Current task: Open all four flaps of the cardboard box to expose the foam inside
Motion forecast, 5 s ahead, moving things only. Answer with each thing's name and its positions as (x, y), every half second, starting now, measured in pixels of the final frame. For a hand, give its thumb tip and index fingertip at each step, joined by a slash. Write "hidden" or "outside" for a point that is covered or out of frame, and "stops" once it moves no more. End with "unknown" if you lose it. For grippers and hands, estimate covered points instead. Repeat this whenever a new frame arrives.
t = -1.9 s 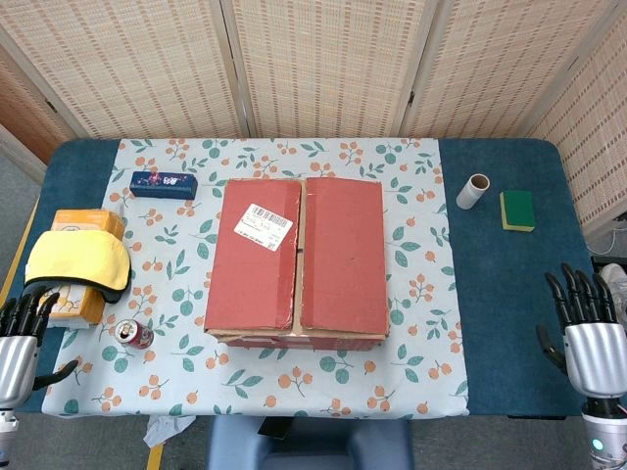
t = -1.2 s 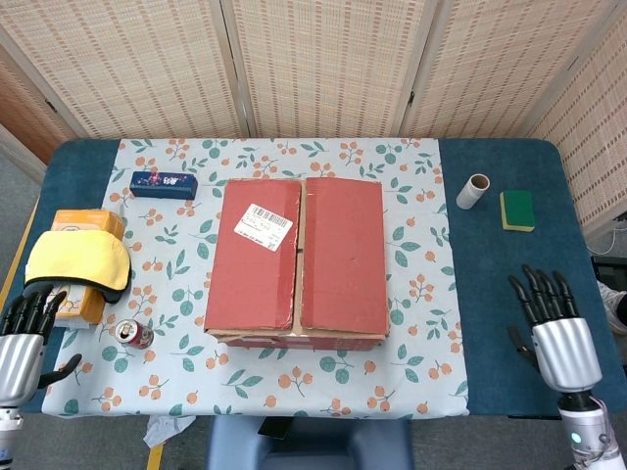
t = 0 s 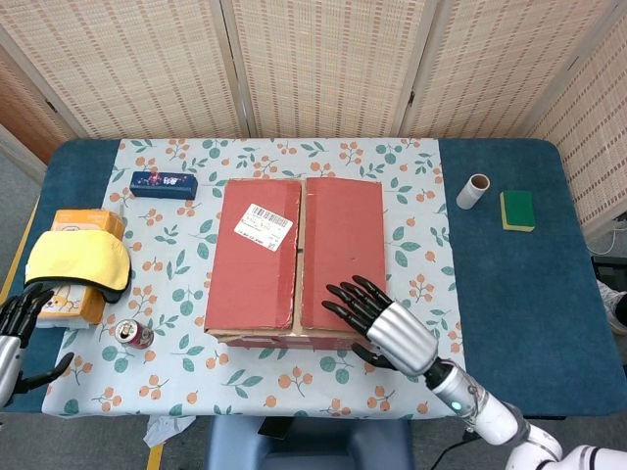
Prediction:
left robot hand: (72, 353)/(53, 291) (62, 361)/(40, 298) (55, 364)/(30, 301) (48, 363)/(20, 300) (51, 365)/(24, 302) (74, 366)/(55, 303) (121, 365)/(117, 301) (172, 358)/(182, 299) (202, 359)/(217, 299) (227, 359)/(241, 294) (254, 347)/(269, 288)
right robot hand: (353, 346)/(322, 303) (325, 335)/(292, 292) (311, 328)/(274, 283) (323, 315)/(293, 269) (427, 312)/(430, 265) (491, 333)/(506, 284) (513, 352)/(523, 301) (526, 359)/(533, 305) (537, 363)/(548, 309) (544, 368)/(557, 313) (547, 369)/(560, 314)

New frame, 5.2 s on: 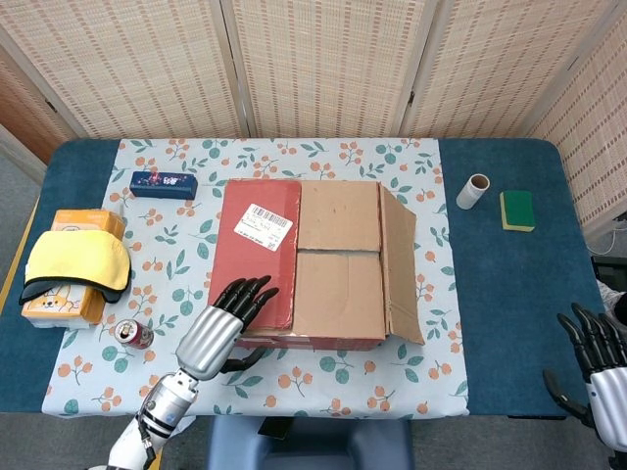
left robot hand: (264, 348)/(278, 290) (277, 339)/(291, 284) (286, 331)/(299, 278) (282, 329)/(297, 272) (274, 320)/(292, 265) (243, 293)/(254, 244) (187, 286)/(189, 233) (126, 312)/(122, 257) (101, 345)/(96, 291) (90, 354)/(81, 301) (79, 353)/(65, 298)
right robot hand: (546, 370)/(558, 314) (547, 377)/(561, 320) (546, 378)/(558, 322) (543, 380)/(556, 323) (541, 380)/(552, 324) (542, 379)/(554, 324) (543, 376)/(556, 321) (521, 364)/(525, 308) (482, 334)/(473, 277) (428, 301)/(410, 246) (379, 276)/(357, 225)

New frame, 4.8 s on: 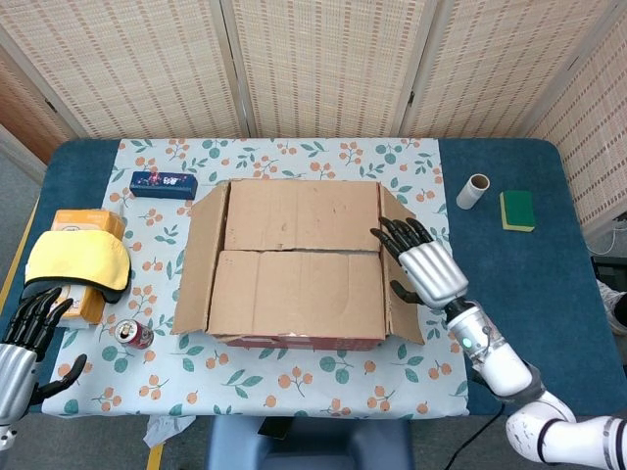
left robot hand: (84, 354)/(72, 300) (72, 352)/(55, 295) (64, 347)/(45, 292) (61, 345)/(42, 290) (57, 342)/(35, 285) (50, 338)/(26, 281) (51, 335)/(29, 278) (52, 333)/(31, 276) (51, 332)/(28, 275) stops
right robot hand: (392, 282)/(370, 230) (360, 267)/(337, 218) (352, 251)/(330, 209) (347, 240)/(328, 185) (345, 200)/(332, 139) (349, 164)/(339, 105) (354, 181)/(343, 123) (365, 212)/(354, 155) (361, 242)/(352, 187) (349, 250)/(341, 197) (343, 253)/(334, 198)

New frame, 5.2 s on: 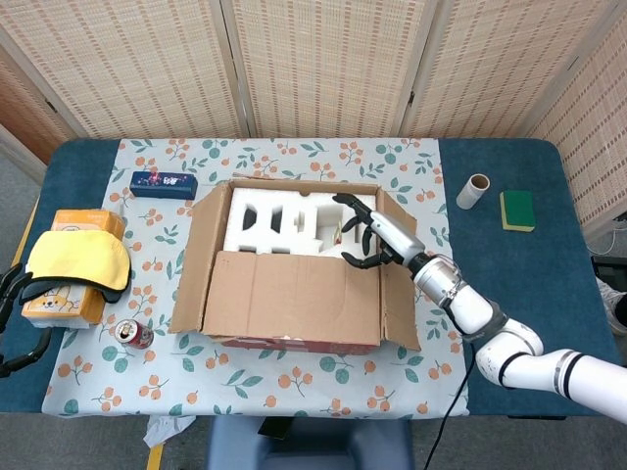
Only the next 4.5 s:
red cardboard box: (296, 266) (296, 266) (296, 266) (296, 266) (296, 266) (296, 266) (296, 269) (295, 282) stops
left robot hand: (50, 327)/(32, 273) (50, 327)/(32, 273) (49, 327)/(30, 273) (48, 327)/(30, 273) (49, 328)/(32, 275) (55, 331)/(39, 280) (62, 334)/(47, 285) (66, 340)/(53, 288) (66, 340)/(55, 287) (69, 338)/(61, 285)
right robot hand: (342, 254)/(332, 198) (341, 258)/(331, 203) (345, 257)/(335, 203) (340, 267)/(329, 212) (332, 283)/(316, 225) (329, 305)/(309, 238) (336, 352)/(313, 278) (349, 402)/(324, 329) (378, 379)/(355, 313) (446, 341)/(434, 285)

